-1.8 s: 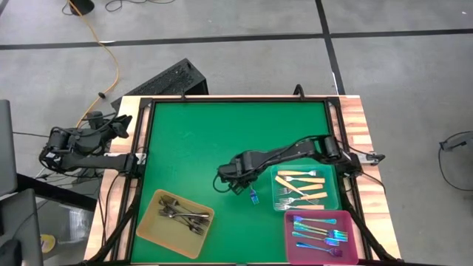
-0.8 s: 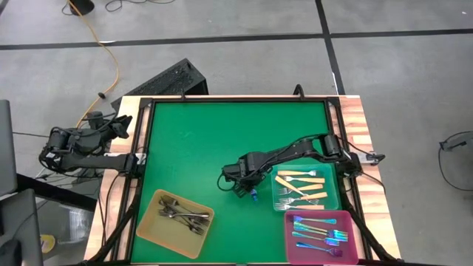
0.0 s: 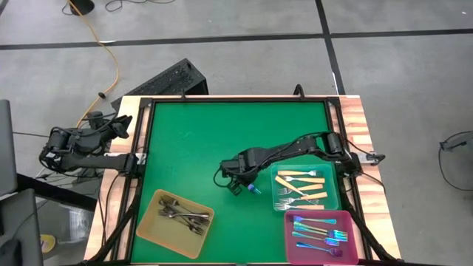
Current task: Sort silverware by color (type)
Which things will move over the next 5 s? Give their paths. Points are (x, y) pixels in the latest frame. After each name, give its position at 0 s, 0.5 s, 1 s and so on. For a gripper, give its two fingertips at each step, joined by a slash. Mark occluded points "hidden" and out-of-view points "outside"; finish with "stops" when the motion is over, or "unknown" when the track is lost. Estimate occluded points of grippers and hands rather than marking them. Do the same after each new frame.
iridescent blue fork: (242, 179) (248, 165) (279, 180) (311, 212) (328, 226) (325, 228) (322, 231) (319, 233) (317, 235) stops
robot's right gripper: (246, 183)/(247, 182) (252, 171)/(252, 170) (286, 182)/(286, 181) (320, 222)/(320, 221) (338, 237)/(338, 236) (332, 232)/(332, 231) (325, 237)/(326, 236) (325, 245)/(325, 244) (323, 242)/(324, 241) (322, 244)/(322, 242) (321, 248)/(323, 240)

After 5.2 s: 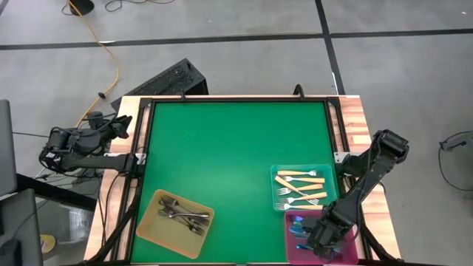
robot's right gripper: (323, 244)/(324, 236) (322, 235)/(324, 227) (295, 210)/(298, 204) (273, 185)/(275, 180) (278, 114)/(275, 106) (295, 95)/(295, 87) (312, 105)/(312, 100) (322, 114)/(322, 110) (301, 133)/(302, 129) (297, 137)/(300, 132) (295, 139)/(298, 134)

